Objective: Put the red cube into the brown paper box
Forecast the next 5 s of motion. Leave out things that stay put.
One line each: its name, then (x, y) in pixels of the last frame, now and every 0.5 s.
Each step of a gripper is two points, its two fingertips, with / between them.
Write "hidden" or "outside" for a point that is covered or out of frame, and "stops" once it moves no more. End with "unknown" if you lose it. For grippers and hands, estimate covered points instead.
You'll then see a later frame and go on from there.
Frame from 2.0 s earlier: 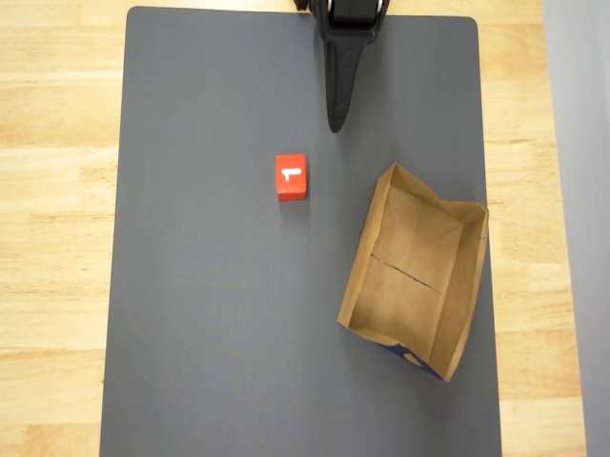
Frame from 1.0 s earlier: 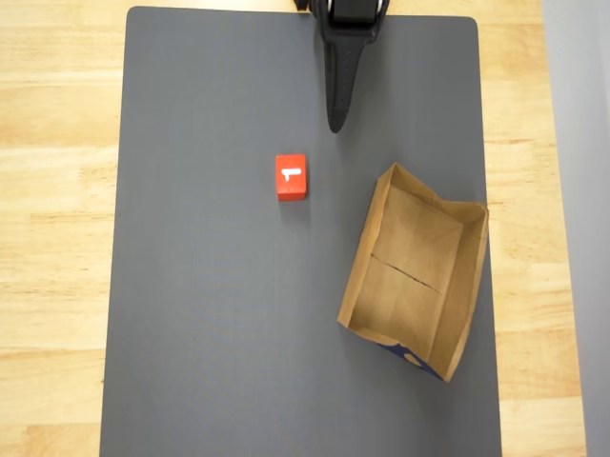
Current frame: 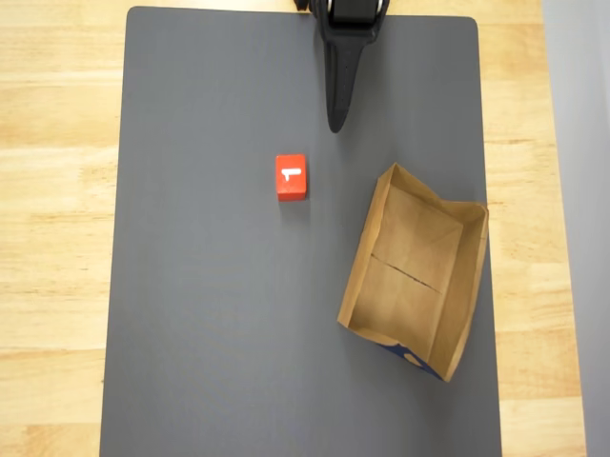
black robot gripper: (335, 129)/(335, 127) (335, 129)/(335, 127) (336, 130)/(335, 129) (335, 135)/(334, 138) (325, 136)/(324, 137) (305, 149)/(306, 139) (283, 181)/(288, 151) (281, 207)/(286, 160) (295, 209)/(296, 156) (293, 211)/(295, 157) (289, 211)/(294, 158)

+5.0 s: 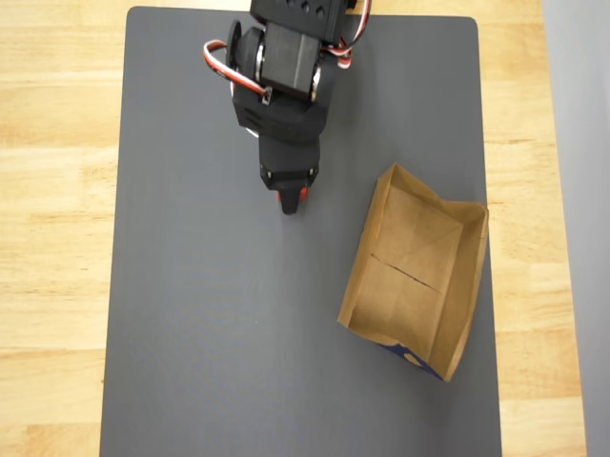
red cube: (292, 177) (292, 174) (291, 172) (288, 180) (297, 190) (355, 207) (404, 233) (416, 296) (430, 339) (436, 350) (436, 350)
brown paper box: (415, 271) (415, 271) (415, 271) (415, 271) (415, 271) (415, 271) (415, 271) (415, 271) (419, 278) (422, 282) (422, 282)
black robot gripper: (289, 211)/(294, 158) (289, 200)/(294, 158) (289, 196)/(293, 161) (286, 205)/(289, 170) (296, 215)/(295, 179) (361, 225)/(343, 189) (414, 238)/(381, 202) (419, 258)/(385, 225) (383, 225)/(368, 210) (339, 172)/(338, 169) (330, 140)/(329, 137)

